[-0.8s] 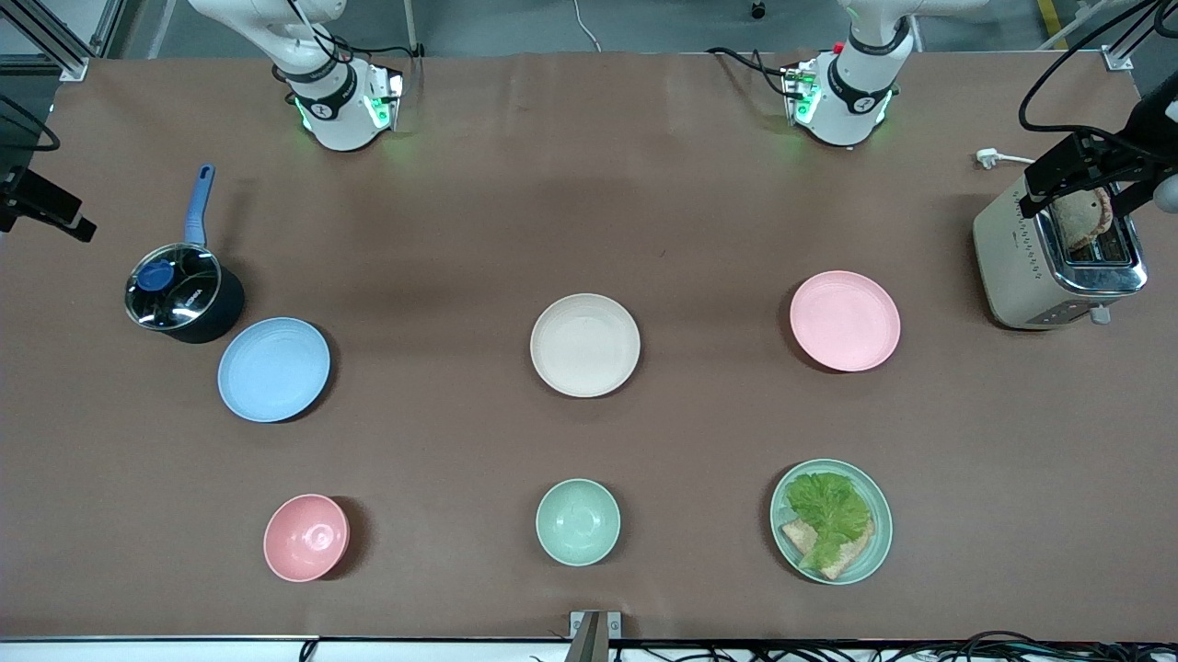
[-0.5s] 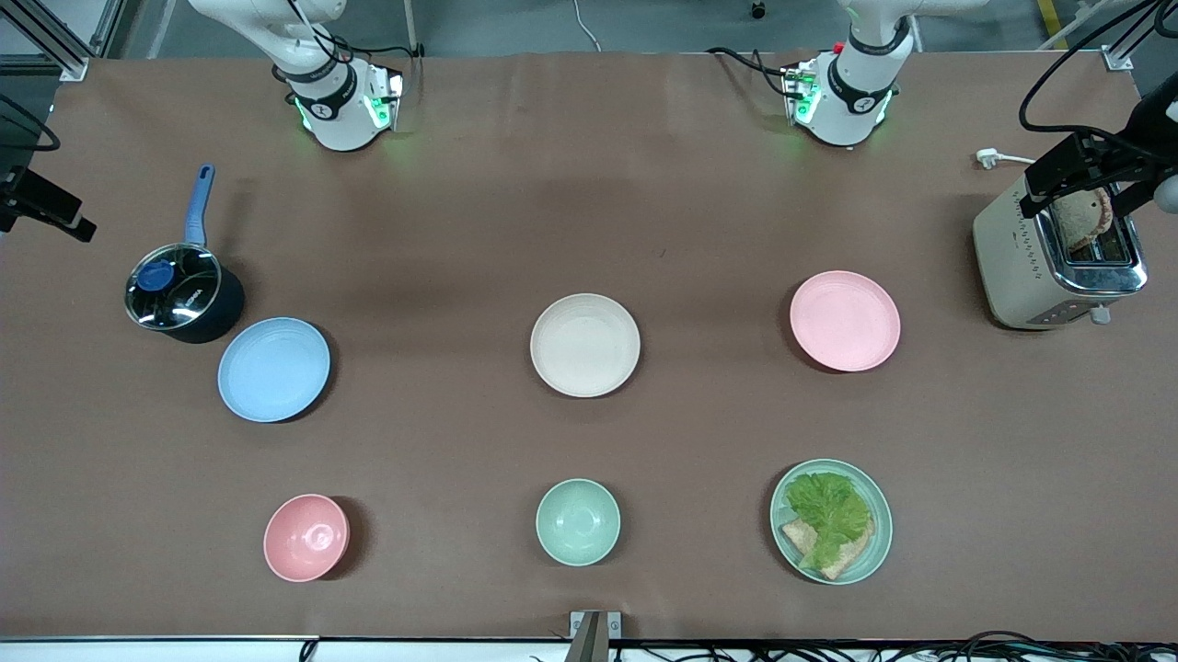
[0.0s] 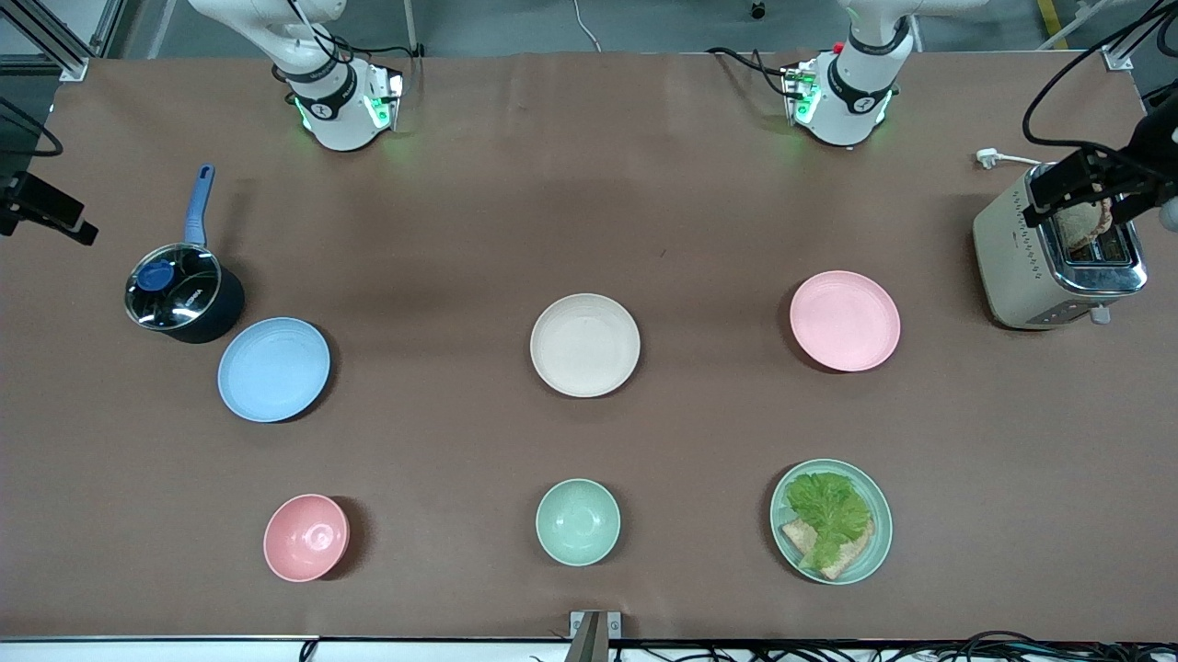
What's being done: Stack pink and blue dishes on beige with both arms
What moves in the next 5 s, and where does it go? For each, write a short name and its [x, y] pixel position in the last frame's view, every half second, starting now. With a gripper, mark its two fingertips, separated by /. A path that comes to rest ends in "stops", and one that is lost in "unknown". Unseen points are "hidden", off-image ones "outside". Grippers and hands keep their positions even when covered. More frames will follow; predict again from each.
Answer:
pink plate: [845, 320] [845, 320] [845, 320] [845, 320] [843, 321] [818, 322] [771, 323] [660, 334] [603, 345] [590, 345] [587, 344]
blue plate: [274, 370] [274, 370] [274, 370] [274, 370] [276, 370] [264, 367] [234, 361] [314, 338] [445, 321] [512, 330] [562, 344]
robot's left gripper: [1030, 221]/[1110, 218] [992, 297]/[1053, 295] [908, 337]/[958, 340] [881, 327]/[924, 332] [876, 325]/[894, 328] [896, 329]/[900, 330] [836, 327]/[840, 328] [705, 328]/[708, 328] [645, 335]/[648, 335] [639, 339]/[665, 336] [762, 337]/[821, 337]
robot's right gripper: [18, 229]/[92, 238] [96, 308]/[152, 317] [186, 362]/[227, 362] [210, 369]/[241, 368] [222, 366]/[241, 366] [230, 370]/[231, 370] [178, 354]/[180, 354] [232, 320]/[233, 320] [397, 295]/[398, 296] [454, 308]/[456, 308] [514, 329]/[516, 329]

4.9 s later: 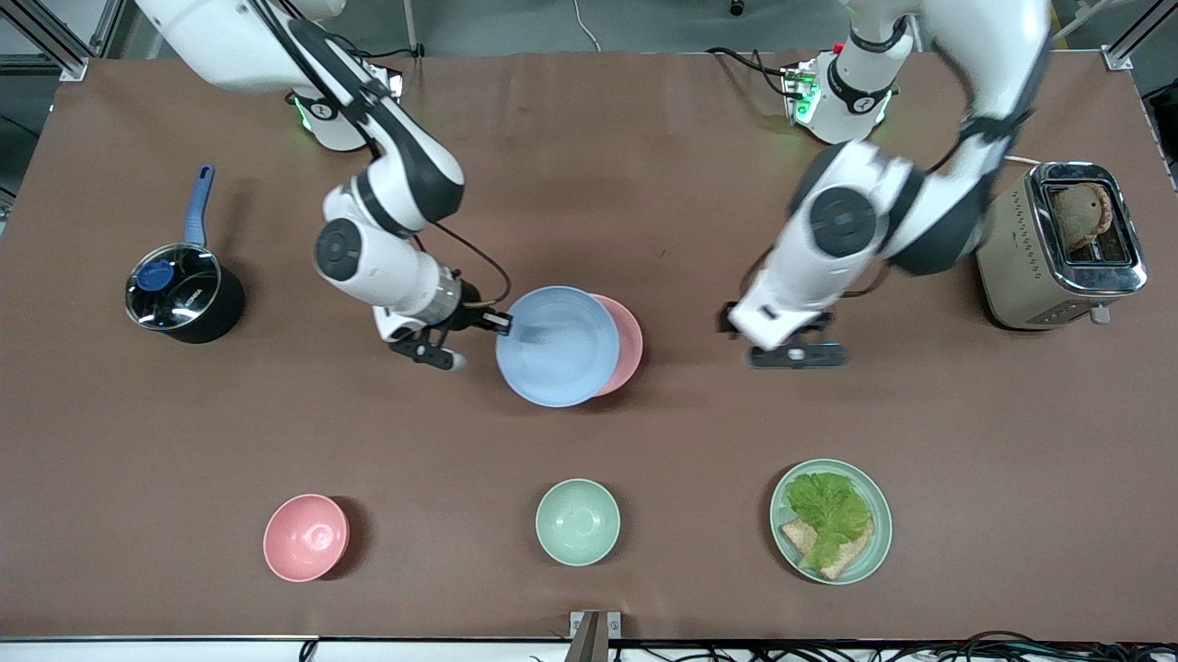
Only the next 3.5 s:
blue plate: [558, 346] [583, 337] stops
robot's left gripper: [734, 335]/[791, 334] [910, 317]/[984, 317] [1046, 213]/[1133, 214] [1075, 210]/[1166, 209] [1080, 205]/[1171, 202] [1061, 204]/[1149, 200] [1052, 204]/[1136, 202] [1032, 200]/[1117, 200]
robot's right gripper: [505, 328]/[506, 329] [533, 319]/[535, 320] [531, 316]/[541, 319] [443, 292]/[488, 304] [192, 275]/[247, 299] outside/[63, 254] outside/[71, 241] outside/[78, 242]

